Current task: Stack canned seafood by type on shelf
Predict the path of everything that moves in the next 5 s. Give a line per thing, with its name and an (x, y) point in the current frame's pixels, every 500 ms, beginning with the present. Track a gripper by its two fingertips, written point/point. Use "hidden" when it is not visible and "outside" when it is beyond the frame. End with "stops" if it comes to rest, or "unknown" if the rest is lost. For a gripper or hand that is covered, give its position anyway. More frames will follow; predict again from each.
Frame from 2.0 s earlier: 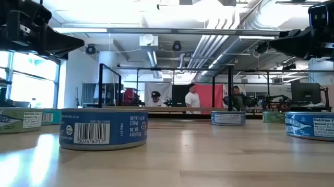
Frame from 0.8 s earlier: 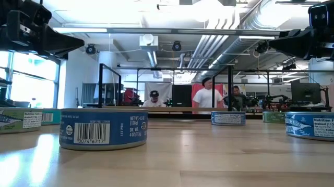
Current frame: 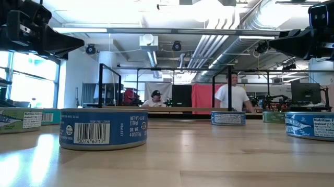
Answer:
blue tuna can: (228, 118) (228, 118) (228, 118) (228, 118) (228, 118) (228, 118) (221, 117) (213, 116) (206, 114) (200, 114) (204, 119)
robot's left gripper: (84, 44)/(84, 44) (84, 44)/(84, 44) (84, 44)/(84, 44) (84, 40)/(84, 40) (84, 40)/(84, 40) (85, 38)/(85, 38) (85, 38)/(85, 38) (85, 38)/(85, 38) (84, 34)/(84, 34) stops
robot's right gripper: (268, 46)/(268, 46) (268, 46)/(268, 46) (268, 46)/(268, 46) outside (244, 41)/(244, 41) (229, 65)/(229, 67) (226, 112)/(224, 107) (227, 123)/(227, 123) (211, 105)/(211, 105) (205, 95)/(205, 95) (217, 116)/(218, 115)

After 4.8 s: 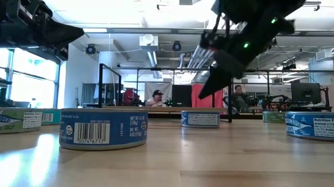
blue tuna can: (200, 119) (209, 118) (212, 118) (208, 118) (200, 116) (196, 112) (193, 115) (193, 119) (192, 119) (193, 117) (195, 114)
robot's left gripper: (84, 33)/(84, 33) (84, 33)/(84, 33) (84, 34)/(84, 34) (84, 34)/(84, 34) (84, 33)/(84, 33) (84, 33)/(84, 33) (88, 43)/(88, 43) (100, 51)/(100, 51) (137, 60)/(135, 61) (167, 89)/(163, 96) (188, 99)/(184, 108)
robot's right gripper: (201, 100)/(202, 100) (210, 101)/(211, 98) (208, 115)/(209, 110) (214, 123)/(214, 123) (202, 110)/(202, 110) (193, 100)/(193, 100) (193, 94)/(193, 94) (196, 111)/(192, 106) (199, 116)/(199, 116) (196, 112)/(196, 112) (193, 105)/(193, 105)

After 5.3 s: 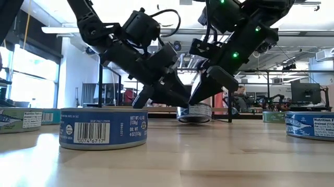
blue tuna can: (194, 113) (197, 111) (195, 110) (192, 110) (190, 108) (196, 84) (191, 87) (194, 98) (194, 100) (195, 103) (203, 103)
robot's left gripper: (188, 101)/(184, 109) (184, 108)/(184, 109) (184, 108)/(184, 108) (189, 97)/(189, 97) (195, 88)/(195, 88) (158, 63)/(158, 63) (142, 65)/(142, 65) (144, 62)/(144, 62) stops
robot's right gripper: (191, 103)/(191, 103) (190, 98)/(190, 98) (205, 89)/(203, 86) (203, 104)/(197, 92) (197, 111)/(196, 103) (201, 84)/(202, 79) (197, 92)/(196, 87) (200, 98)/(200, 87) (183, 85)/(187, 83) (193, 101)/(193, 100) (202, 99)/(202, 99)

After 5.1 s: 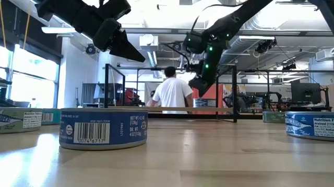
teal tuna can: hidden hidden hidden (157, 118) (161, 117) (162, 118) (163, 119) (163, 119) (163, 119) (162, 117) (162, 112)
robot's left gripper: (144, 61)/(144, 61) (137, 64)/(137, 64) (95, 95)/(95, 95) (135, 105)/(135, 105) (136, 111)/(136, 111) (132, 105)/(132, 105) (143, 124)/(143, 124) (128, 100)/(128, 100) (148, 103)/(148, 103) (158, 104)/(154, 107) (152, 115)/(152, 115)
robot's right gripper: (201, 97)/(201, 96) (171, 86)/(171, 86) (173, 99)/(173, 99) (174, 100)/(174, 100) (175, 112)/(175, 112) (163, 105)/(163, 105) (183, 123)/(183, 123) (194, 129)/(194, 129) (188, 121)/(189, 121) (178, 114)/(183, 114) (182, 104)/(185, 104)

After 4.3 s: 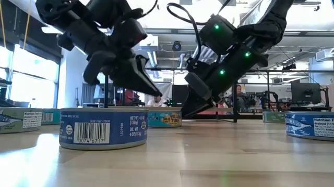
teal tuna can: (162, 118) (162, 113) (162, 108) (162, 104) (163, 100) (172, 83) (169, 90) (171, 102) stops
robot's left gripper: (158, 95)/(156, 96) (154, 113)/(151, 115) (159, 102)/(159, 102) (161, 89)/(161, 89) (164, 87)/(164, 87) (140, 63)/(140, 63) (122, 72)/(122, 72) stops
robot's right gripper: (180, 116)/(185, 116) (179, 113)/(182, 113) (184, 95)/(182, 93) (182, 96)/(174, 85) (170, 108)/(168, 96) (176, 82)/(177, 77) (170, 92)/(172, 88) (166, 99)/(171, 92) (169, 92)/(171, 92) (171, 96)/(171, 96) (170, 99)/(170, 99)

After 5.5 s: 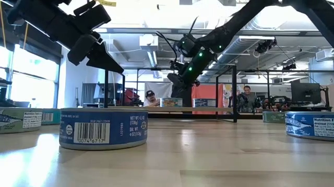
robot's left gripper: (123, 71)/(123, 71) (131, 63)/(131, 63) stops
robot's right gripper: (172, 97)/(172, 97) (175, 96)/(175, 96) (174, 98)/(174, 98) (197, 99)/(197, 99) (187, 100)/(187, 100) (175, 95)/(175, 95) (171, 99)/(171, 99) (170, 102)/(170, 102) (173, 88)/(173, 88) (202, 101)/(202, 101) (206, 100)/(206, 100)

